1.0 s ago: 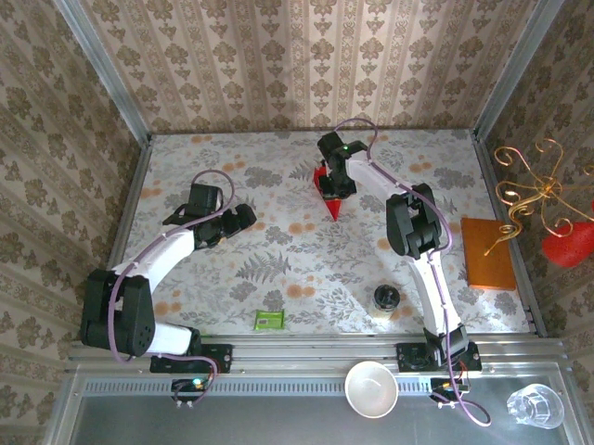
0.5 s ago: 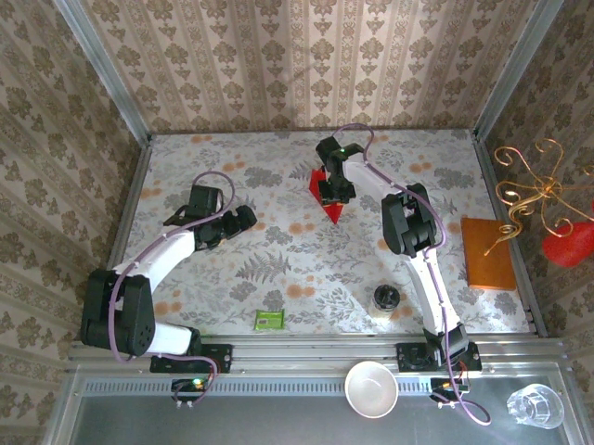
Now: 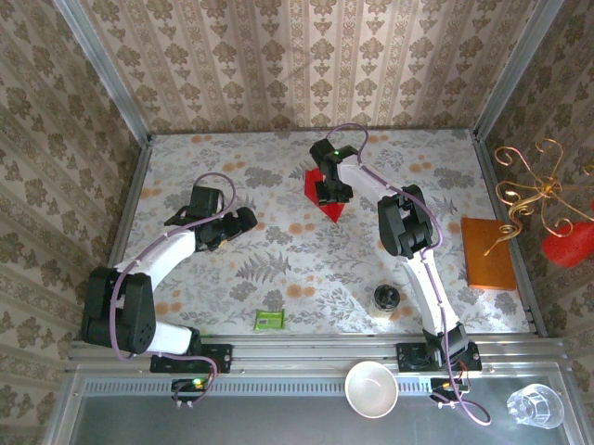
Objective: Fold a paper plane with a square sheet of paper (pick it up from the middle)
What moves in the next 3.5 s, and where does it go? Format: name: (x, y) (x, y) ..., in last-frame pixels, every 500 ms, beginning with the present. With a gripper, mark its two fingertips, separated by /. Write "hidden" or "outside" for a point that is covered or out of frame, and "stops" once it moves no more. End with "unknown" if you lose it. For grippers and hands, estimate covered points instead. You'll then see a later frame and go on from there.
robot's left gripper: (226, 237)/(251, 222) (225, 236)/(251, 221) (200, 211)/(229, 197) (160, 225)/(192, 211) (158, 223)/(191, 214) (169, 213)/(201, 209) (183, 210)/(214, 210) (181, 210)/(213, 210)
robot's right gripper: (328, 203)/(340, 201) (328, 197)/(340, 196) (335, 174)/(359, 174) (401, 206)/(436, 213) (423, 212)/(456, 220) (415, 203)/(448, 210) (405, 205)/(438, 209) (405, 205)/(438, 208)

